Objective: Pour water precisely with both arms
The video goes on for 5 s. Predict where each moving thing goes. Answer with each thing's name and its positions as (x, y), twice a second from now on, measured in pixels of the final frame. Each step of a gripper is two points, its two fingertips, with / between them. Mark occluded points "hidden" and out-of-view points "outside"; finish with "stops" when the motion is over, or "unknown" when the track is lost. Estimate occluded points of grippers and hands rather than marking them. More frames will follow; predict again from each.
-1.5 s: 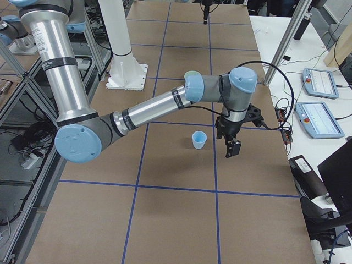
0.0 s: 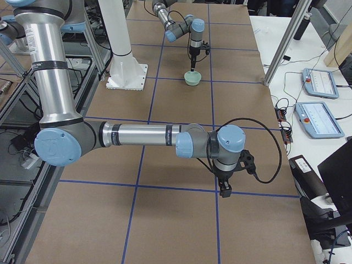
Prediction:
pale green bowl: (193, 78) (193, 78) (193, 78) (195, 75) (198, 72) (200, 65) (202, 55) (200, 37) (198, 32) stops
robot's left gripper: (192, 65)/(191, 72) (191, 69)/(191, 72) (192, 73)/(192, 74) (193, 74)/(193, 74) (194, 71)/(194, 72) (199, 60)/(199, 60) (201, 44)/(201, 44) (199, 33)/(199, 33) (196, 27)/(196, 27) stops

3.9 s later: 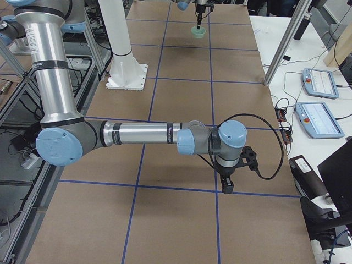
robot's left gripper: (197, 29)/(197, 29) (195, 26)/(195, 26) (195, 27)/(195, 27) (195, 28)/(195, 28) (196, 27)/(196, 29) (201, 16)/(201, 20) (205, 5)/(203, 10) outside/(201, 3) outside outside outside

